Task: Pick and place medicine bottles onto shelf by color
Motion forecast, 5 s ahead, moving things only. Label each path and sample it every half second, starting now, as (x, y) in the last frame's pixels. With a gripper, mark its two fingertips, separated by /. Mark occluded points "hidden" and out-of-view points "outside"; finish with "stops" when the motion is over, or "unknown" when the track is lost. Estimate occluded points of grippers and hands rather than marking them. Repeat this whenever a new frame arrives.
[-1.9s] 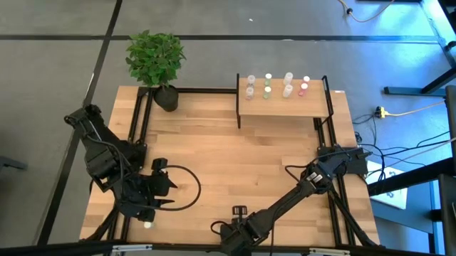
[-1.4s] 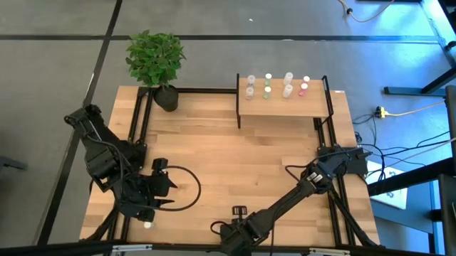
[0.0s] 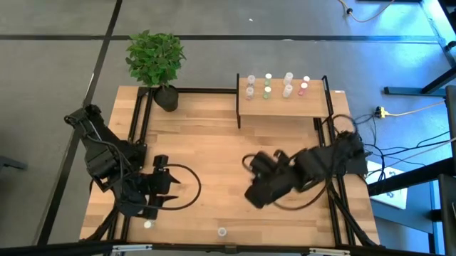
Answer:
robot's left gripper: (180, 184)/(178, 196) (182, 181)/(180, 194) (193, 161)/(194, 173) (211, 137)/(214, 149) (218, 127)/(220, 138) stops
robot's right gripper: (252, 181)/(256, 175) (253, 143)/(258, 138) (266, 119)/(270, 115) (298, 110)/(304, 109) (304, 109)/(310, 107) (303, 103)/(309, 102) (300, 103)/(305, 101) (300, 102)/(306, 101) (299, 108)/(304, 107) (298, 104)/(304, 103) (298, 104)/(304, 103)

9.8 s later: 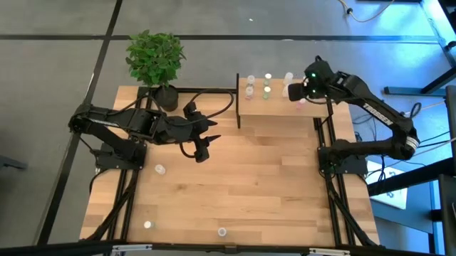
robot's left gripper: (217, 124)/(221, 135) (215, 127)/(218, 138) (195, 145)/(200, 153) (167, 158)/(176, 163) (160, 169)/(169, 174) (170, 179)/(177, 184) (158, 169)/(166, 174) (163, 165)/(170, 170) (197, 193)/(196, 203) (209, 214)/(205, 225) (218, 225)/(215, 235)
robot's right gripper: (296, 89)/(303, 88) (280, 102)/(284, 96) (270, 154)/(268, 145) (271, 181)/(266, 172) (263, 186)/(258, 178) (259, 186)/(254, 177) (259, 186)/(254, 177) (259, 186)/(254, 177) (261, 191)/(256, 182) stops

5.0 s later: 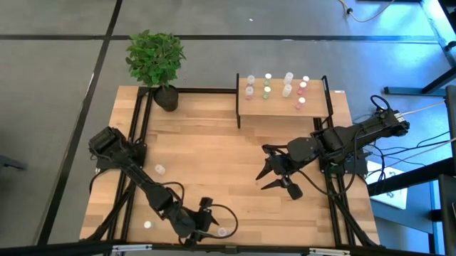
robot's left gripper: (218, 225)/(215, 235) (220, 218)/(217, 228) (221, 219)/(218, 230) (215, 214)/(214, 226) (195, 206)/(196, 217) (189, 196)/(191, 207) (183, 202)/(185, 214) stops
robot's right gripper: (261, 189)/(256, 181) (261, 189)/(256, 181) (261, 189)/(256, 181) (259, 197)/(254, 188) (245, 218)/(240, 209) (237, 225)/(232, 216) (227, 227)/(223, 217) (227, 230)/(220, 218) (226, 235)/(217, 225) stops

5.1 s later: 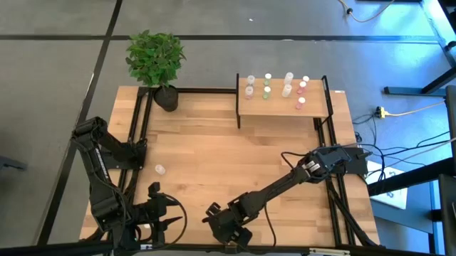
robot's left gripper: (181, 204)/(182, 216) (181, 205)/(182, 216) (180, 205)/(182, 217) (180, 205)/(182, 217) (180, 204)/(182, 216) (181, 203)/(182, 215) (183, 198)/(185, 210) (196, 177)/(200, 187) (201, 164)/(206, 173) (201, 160)/(207, 169) (202, 157)/(208, 166)
robot's right gripper: (226, 237)/(217, 228) (226, 236)/(217, 228) (224, 237)/(217, 230) (223, 236)/(218, 230) (223, 232)/(218, 225) (220, 217)/(218, 208) (231, 177)/(233, 168) (245, 123)/(251, 117) (253, 114)/(257, 108) (262, 116)/(268, 110) (248, 107)/(253, 103)

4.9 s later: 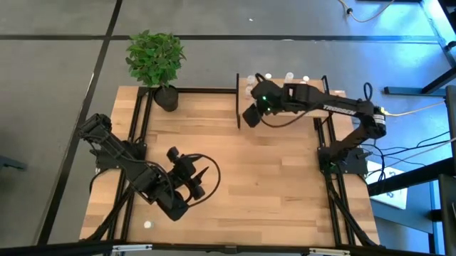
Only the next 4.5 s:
robot's left gripper: (202, 157)/(208, 166) (202, 157)/(208, 166) (202, 157)/(208, 166) (202, 157)/(209, 166) (202, 157)/(209, 166) (202, 157)/(209, 166) (202, 157)/(209, 166) (202, 157)/(209, 166) (196, 158)/(202, 168) (172, 168)/(178, 176)
robot's right gripper: (248, 110)/(253, 105) (246, 109)/(251, 104) (245, 109)/(250, 104) (245, 108)/(250, 103) (245, 108)/(250, 103) (243, 107)/(248, 102) (243, 104)/(248, 99) (242, 99)/(248, 93) (242, 113)/(245, 104) (246, 161)/(244, 150)

